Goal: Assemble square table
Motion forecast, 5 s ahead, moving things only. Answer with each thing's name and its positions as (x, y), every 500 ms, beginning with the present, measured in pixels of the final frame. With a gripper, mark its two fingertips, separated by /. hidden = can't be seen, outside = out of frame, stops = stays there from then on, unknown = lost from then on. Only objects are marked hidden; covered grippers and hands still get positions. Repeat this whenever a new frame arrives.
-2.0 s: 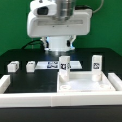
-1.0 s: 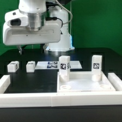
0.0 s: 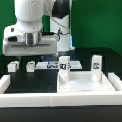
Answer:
white table leg: (31, 67) (31, 67) (31, 67) (31, 67) (31, 67) (34, 66) (34, 63) (33, 60) (33, 57) (26, 53) (22, 53)
gripper: (22, 62)/(39, 61) (23, 62)/(39, 61) (20, 66)/(36, 65) (21, 66)/(37, 65) (24, 66)/(39, 65) (29, 67)/(36, 66) (29, 66)/(36, 66) (31, 55)/(38, 54) (29, 58)/(36, 57) (22, 54)/(29, 53) (17, 52)/(25, 52)

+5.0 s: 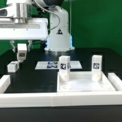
white table leg: (22, 53) (32, 48) (36, 48) (44, 50) (65, 54) (75, 56) (76, 60) (86, 62) (97, 62) (104, 66) (105, 70)
gripper: (17, 52)/(25, 52) (27, 49)/(35, 48) (32, 48)/(41, 48) (37, 50)/(47, 49) (57, 51)/(67, 50) (70, 56)/(80, 55) (64, 59)/(74, 59) (85, 62)/(95, 61) (95, 61)/(106, 60) (101, 66)/(111, 64) (99, 69)/(109, 68)

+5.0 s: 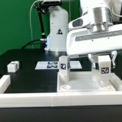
white table leg: (105, 70) (104, 71) (104, 73) (106, 73) (107, 73) stops
gripper: (99, 69)/(109, 68) (99, 70)/(109, 69) (99, 73)/(109, 72) (102, 73)/(112, 72) (98, 74)/(116, 72) (95, 72)/(118, 70) (94, 64)/(117, 61) (94, 68)/(117, 64) (96, 69)/(119, 65) (94, 68)/(118, 66) (100, 68)/(115, 67)

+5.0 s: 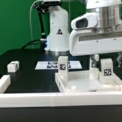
white table leg: (107, 73) (108, 73) (108, 72) (110, 72) (111, 72) (112, 73) (112, 73) (112, 73) (111, 73) (111, 73) (110, 73)
white square tabletop: (85, 83) (86, 83) (87, 82) (89, 81) stops
gripper: (100, 68)/(115, 67) (102, 68)/(112, 67) (104, 67)/(114, 67) (108, 66)/(115, 68) (109, 66)/(115, 69) (103, 65)/outside (100, 68)/outside (101, 69)/outside (106, 69)/(117, 68) (105, 69)/(116, 68) (105, 67)/(113, 70)

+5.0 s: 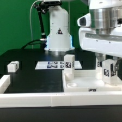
gripper: (105, 67)/(113, 70) (106, 67)/(112, 70) (101, 67)/(120, 70) (99, 69)/outside (100, 71)/outside (106, 71)/(116, 69) (106, 70)/(116, 70) (105, 69)/(115, 71) (106, 69)/(112, 72) (103, 68)/(118, 73) (100, 70)/outside

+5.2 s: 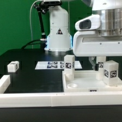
gripper: (99, 70)/outside (100, 71)/outside (106, 71)/(116, 70) (104, 71)/(114, 71) (106, 70)/(115, 72) (106, 70)/(112, 73) (104, 68)/(121, 73) (103, 70)/outside (102, 71)/outside (104, 72)/outside (107, 71)/(118, 70)

